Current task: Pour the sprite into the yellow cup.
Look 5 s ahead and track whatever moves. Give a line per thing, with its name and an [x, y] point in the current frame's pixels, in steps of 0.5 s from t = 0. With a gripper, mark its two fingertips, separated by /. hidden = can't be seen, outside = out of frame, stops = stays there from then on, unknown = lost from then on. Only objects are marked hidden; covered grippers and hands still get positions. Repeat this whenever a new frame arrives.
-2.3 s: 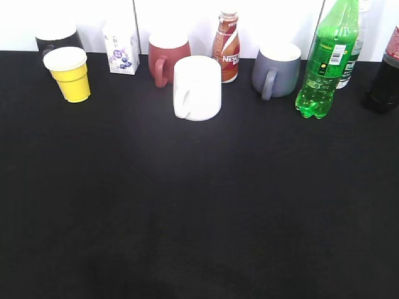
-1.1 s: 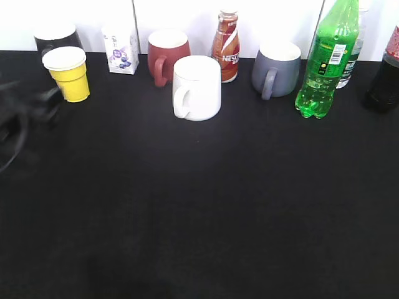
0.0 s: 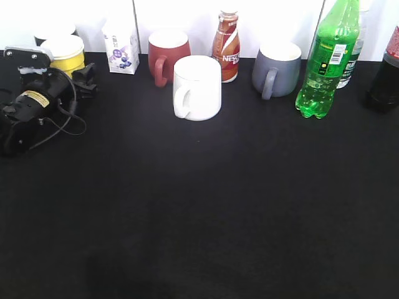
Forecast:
yellow paper cup: [67, 62] [73, 86] [76, 96] [78, 97] [79, 97] [91, 107] [128, 127] [144, 140] [148, 149] [150, 153] [136, 138]
green Sprite bottle: [329, 55] [329, 55] [329, 55] [329, 55] [329, 54] [336, 52] [273, 48] [230, 61] [221, 69] [221, 70] [229, 63]
robot's left gripper: [73, 67]/[93, 69] [78, 87]/[98, 96] [92, 98]/[111, 107] [94, 99]/[113, 109] [94, 99]/[113, 109] [100, 104]/[118, 115] [157, 131]/[172, 150] [163, 140]/[176, 160] [166, 149]/[178, 171] stops
robot's right gripper: outside outside outside [326, 77]/[367, 78] [301, 70]/[336, 71] [308, 78]/[332, 76] [241, 84]/[263, 66] [241, 70]/[253, 42] [248, 62]/[255, 33] [250, 56]/[254, 28] [250, 56]/[255, 27]

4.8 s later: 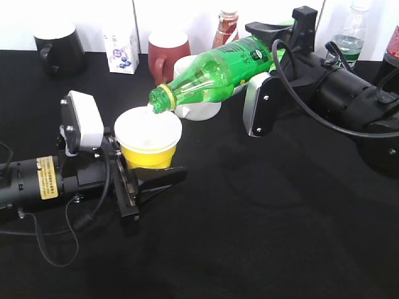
yellow paper cup: [150, 153] [121, 123] [91, 93] [62, 63] [80, 73] stops
green Sprite bottle: [221, 70] [238, 55] [255, 41] [272, 27] [274, 25] [284, 26] [354, 36] [348, 46] [336, 55] stops
robot's left gripper: [166, 150]/[178, 171] [165, 149]/[178, 170] [128, 110]/[148, 120] [65, 64]/[87, 66] [85, 78]/[106, 82] [64, 95]/[93, 97] outside/[28, 61] outside/[21, 59] [17, 118]/[54, 128] outside outside
robot's right gripper: [250, 56]/[254, 27] [247, 56]/[256, 27] [238, 45]/[262, 39] [240, 44]/[264, 38] [242, 43]/[265, 38] [253, 40]/[277, 36] [337, 54]/[363, 53] [307, 72]/[340, 71] [344, 84]/[383, 83] outside outside

